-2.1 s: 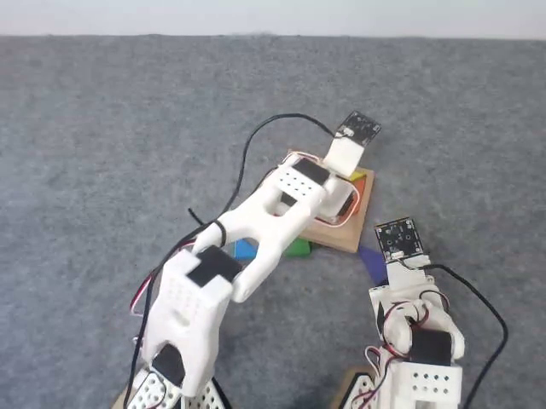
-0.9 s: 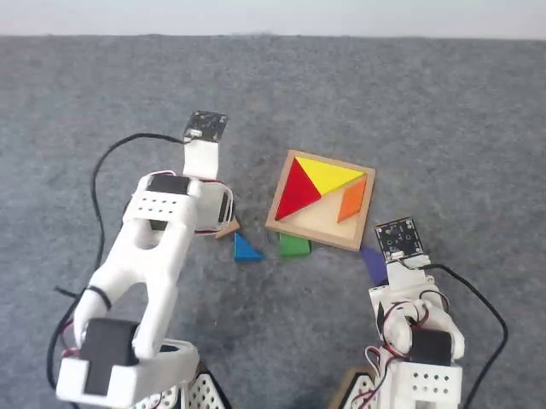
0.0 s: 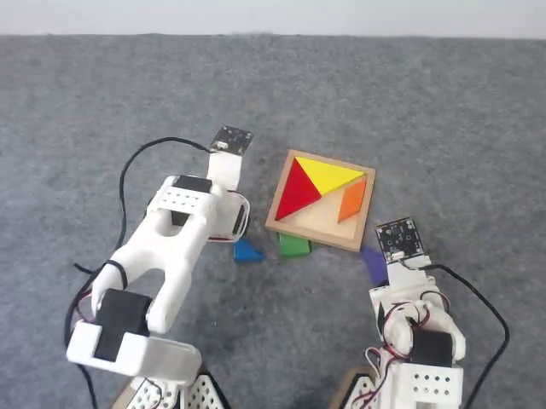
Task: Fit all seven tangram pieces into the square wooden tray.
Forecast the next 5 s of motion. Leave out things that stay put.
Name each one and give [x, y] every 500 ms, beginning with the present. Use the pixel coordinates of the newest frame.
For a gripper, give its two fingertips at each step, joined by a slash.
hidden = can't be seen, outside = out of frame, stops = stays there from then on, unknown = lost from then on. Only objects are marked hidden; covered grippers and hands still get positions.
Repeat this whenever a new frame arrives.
square wooden tray: [322, 199] [322, 199] [322, 199] [322, 199] [322, 199] [322, 199] [326, 202] [332, 206] stops
large red triangle: [297, 192] [297, 192] [297, 192] [297, 192] [297, 192] hidden [297, 192] [307, 201] [307, 201] [307, 201] hidden
small brown triangle: hidden hidden hidden hidden [229, 229] hidden hidden hidden [343, 193] hidden hidden
left gripper: [217, 219]/[232, 223] [229, 224]/[255, 233] [214, 221]/[243, 228] [218, 220]/[240, 226] [239, 216]/[255, 222] [314, 202]/[329, 210] [332, 195]/[345, 204] [332, 190]/[346, 199] [326, 187]/[337, 195] [326, 195]/[333, 200] [334, 210]/[340, 215]

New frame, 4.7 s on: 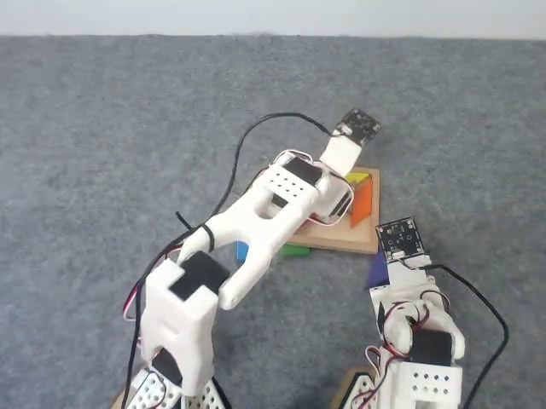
left gripper: [328, 199]/[334, 204] [338, 217]/[344, 222] [335, 206]/[342, 211] [333, 196]/[339, 200] [334, 181]/[342, 186] [342, 170]/[349, 173] [339, 175]/[346, 179] [339, 186]/[346, 190] [347, 202]/[353, 207] [349, 222]/[355, 227] [347, 222]/[353, 227]

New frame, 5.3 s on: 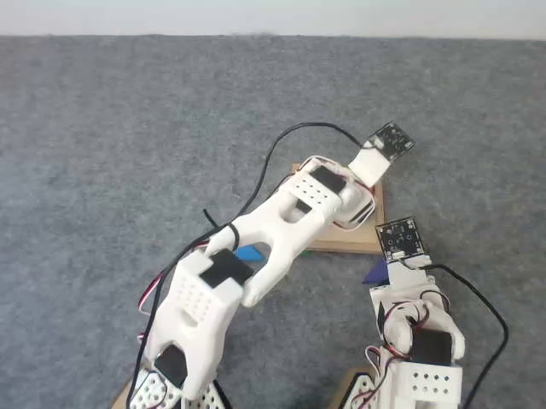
small brown triangle: hidden hidden [343, 181] [343, 181] [343, 181] hidden hidden hidden [326, 206] [329, 205] [334, 204]
left gripper: [348, 202]/[354, 207] [336, 172]/[343, 176] [325, 164]/[333, 168] [322, 200]/[329, 204] [343, 169]/[350, 172] [337, 178]/[344, 182] [331, 187]/[337, 191] [320, 189]/[327, 193] [313, 195]/[320, 199] [314, 205]/[321, 209] [320, 209]/[327, 213]

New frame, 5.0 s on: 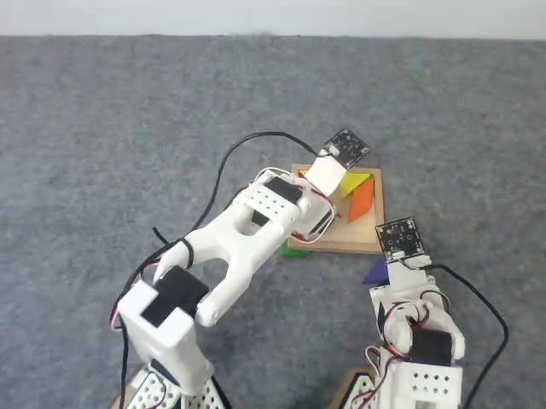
small brown triangle: [334, 204] [340, 206] [346, 209] hidden hidden [345, 204] stops
left gripper: [320, 209]/[327, 213] [322, 204]/[329, 208] [325, 201]/[332, 205] [334, 213]/[340, 218] [336, 218]/[342, 223] [317, 214]/[324, 218] [215, 200]/[224, 202] [221, 204]/[230, 206] [225, 211]/[235, 212] [226, 219]/[237, 222] [233, 232]/[251, 239]

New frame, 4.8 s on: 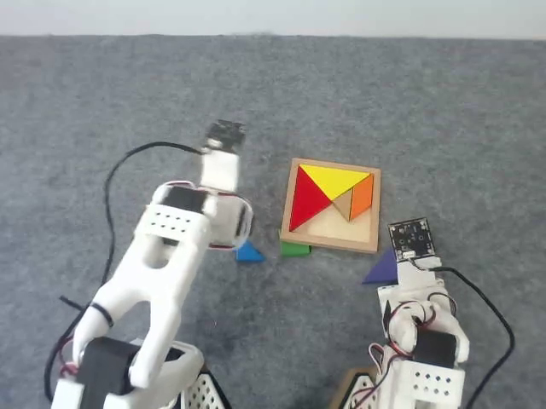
square wooden tray: [333, 204] [333, 204] [333, 204] [332, 197] [333, 191] [337, 188] stops
large red triangle: [306, 200] [306, 200] [306, 200] [307, 191] [309, 183] [313, 179] [315, 178] [315, 178] [315, 178] hidden hidden
large yellow triangle: [334, 180] [334, 180] [334, 180] [336, 173] [340, 167] [343, 164] stops
orange parallelogram: [362, 197] [362, 197] [362, 197] [361, 192] [363, 187] [367, 184] stops
small brown triangle: [345, 204] [345, 204] [345, 204] [344, 197] [345, 191] [349, 187] [351, 186] [351, 186] [351, 186] hidden hidden
left gripper: [224, 222]/[238, 226] [246, 246]/[270, 259] [265, 248]/[292, 264] [273, 226]/[300, 240] [275, 220]/[301, 233] [276, 226]/[301, 240] [280, 225]/[304, 238] [286, 219]/[311, 231] [292, 213]/[317, 223] [320, 196]/[348, 200] [328, 193]/[357, 189]

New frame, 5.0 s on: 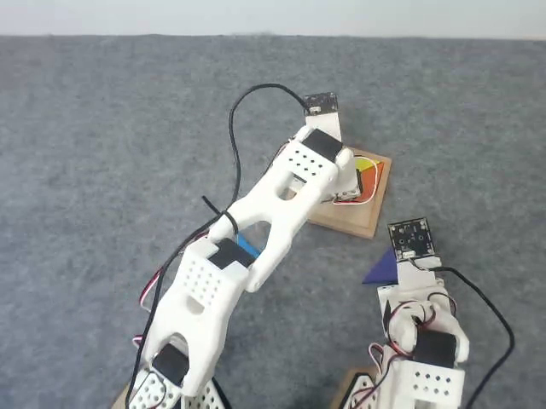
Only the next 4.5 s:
green square: hidden hidden [346, 209] [346, 209] [346, 209] hidden hidden [329, 193] stops
left gripper: [328, 193]/[357, 189] [334, 201]/[364, 199] [326, 194]/[359, 193] [309, 197]/[335, 203] [305, 215]/[318, 224] [330, 212]/[338, 219] [334, 206]/[340, 211] [322, 198]/[329, 202] [305, 192]/[313, 196] [280, 182]/[287, 186]

